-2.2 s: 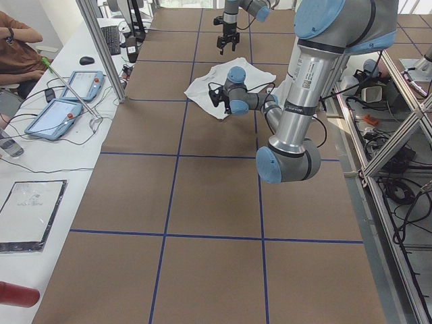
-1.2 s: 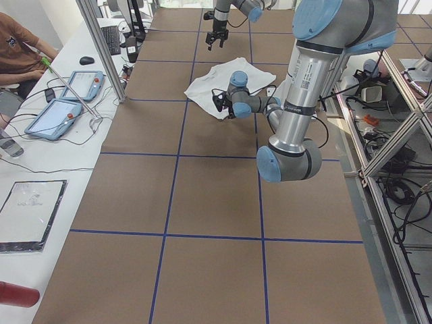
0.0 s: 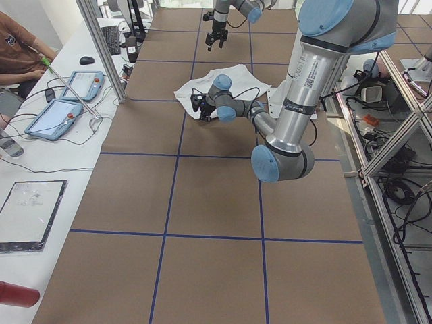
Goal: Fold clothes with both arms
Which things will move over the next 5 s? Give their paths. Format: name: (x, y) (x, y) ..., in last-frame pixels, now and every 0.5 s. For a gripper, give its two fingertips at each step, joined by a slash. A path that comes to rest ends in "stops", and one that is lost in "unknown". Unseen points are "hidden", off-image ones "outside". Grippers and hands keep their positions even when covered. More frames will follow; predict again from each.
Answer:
white shirt: (221, 90) (204, 98) (192, 103) (190, 104) stops
robot's left gripper: (205, 119)/(204, 119) (164, 115)/(164, 115) (145, 111)/(145, 111) (156, 111)/(155, 100) (178, 106)/(177, 94) (181, 112)/(180, 100) (182, 115)/(181, 103) (183, 116)/(182, 104) (184, 113)/(183, 101) (185, 111)/(184, 98) (185, 110)/(184, 97)
robot's right gripper: (210, 51)/(220, 48) (209, 51)/(219, 48) (209, 53)/(219, 50) (215, 66)/(223, 61) (222, 81)/(223, 72) (226, 92)/(221, 82) (230, 95)/(224, 84) (232, 94)/(226, 84) (235, 83)/(229, 73) (236, 79)/(230, 69) (230, 91)/(224, 81)

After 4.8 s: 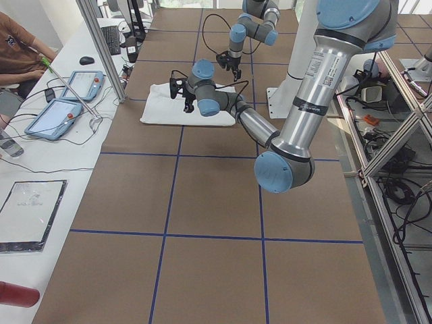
robot's right gripper: (232, 87)/(226, 77) (229, 95)/(223, 87) (230, 96)/(226, 90) (229, 93)/(228, 93) (231, 87)/(231, 87) (232, 85)/(232, 84) (236, 81)/(232, 75) (232, 80)/(227, 71) (218, 86)/(214, 76) (206, 91)/(202, 81) (202, 87)/(197, 77)

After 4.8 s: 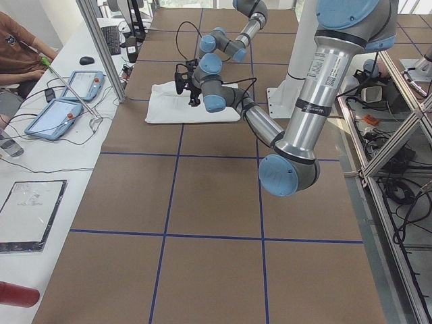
robot's right gripper: (203, 89)/(198, 79) (199, 82)/(195, 73) (198, 87)/(194, 77) (203, 94)/(199, 83) (203, 92)/(198, 82) (203, 82)/(198, 72) (210, 78)/(209, 69) (220, 81)/(227, 75) (228, 85)/(238, 80) stops

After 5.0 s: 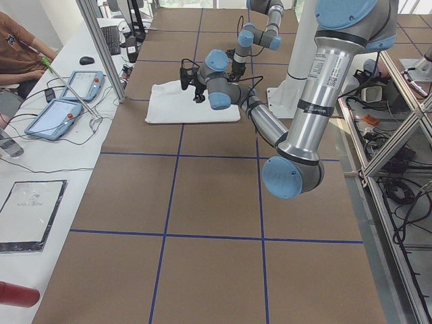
white shirt: (193, 103) (193, 103) (193, 103) (193, 103) (196, 101) (199, 100) (201, 99) (201, 99) (203, 99) (205, 98) (208, 98)
robot's left gripper: (194, 100)/(193, 85) (195, 100)/(193, 85) (195, 99)/(193, 85) (195, 99)/(193, 85) (200, 99)/(197, 85) (231, 101)/(225, 90) (246, 115)/(239, 105) (249, 119)/(243, 110) (248, 118)/(246, 115) (248, 115)/(247, 115) (255, 102)/(255, 102)
robot's right gripper: (230, 86)/(237, 82) (229, 86)/(236, 82) (229, 87)/(235, 83) (231, 86)/(233, 86) (233, 83)/(234, 83) (239, 80)/(239, 79) (240, 79)/(240, 79) (240, 79)/(240, 78) (240, 79)/(240, 78) (241, 79)/(241, 79) (247, 78)/(247, 78)

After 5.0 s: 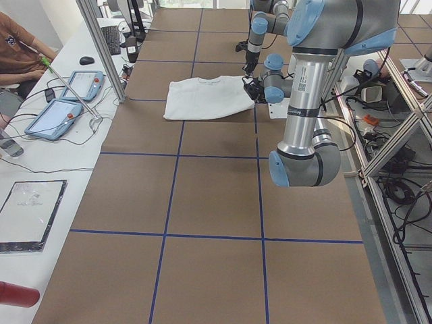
white shirt: (208, 98) (212, 98) (208, 98) (203, 99) (198, 99) stops
robot's left gripper: (255, 103)/(255, 103) (256, 89)/(256, 89) (229, 85)/(228, 85) (204, 92)/(204, 92) (191, 99)/(191, 99) (173, 115)/(171, 108) (172, 119)/(169, 104) (177, 123)/(181, 108) (166, 158)/(177, 143) (165, 210)/(179, 192) (179, 225)/(191, 203)
robot's right gripper: (246, 78)/(247, 78) (250, 71)/(251, 70) (230, 65)/(231, 65) (207, 68)/(207, 68) (191, 76)/(192, 75) (176, 75)/(179, 73) (174, 66)/(180, 60) (181, 48)/(186, 42) (193, 26)/(196, 21) (206, 13)/(207, 8) (211, 8)/(211, 2)

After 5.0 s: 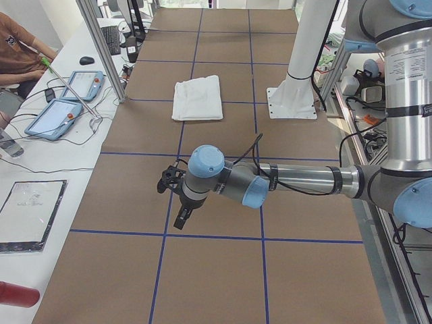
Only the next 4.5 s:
robot's left gripper: (179, 224)/(191, 203) (183, 223)/(193, 201) (184, 216)/(195, 195) (182, 214)/(193, 193) (182, 214)/(193, 193) (182, 213)/(193, 192) stops

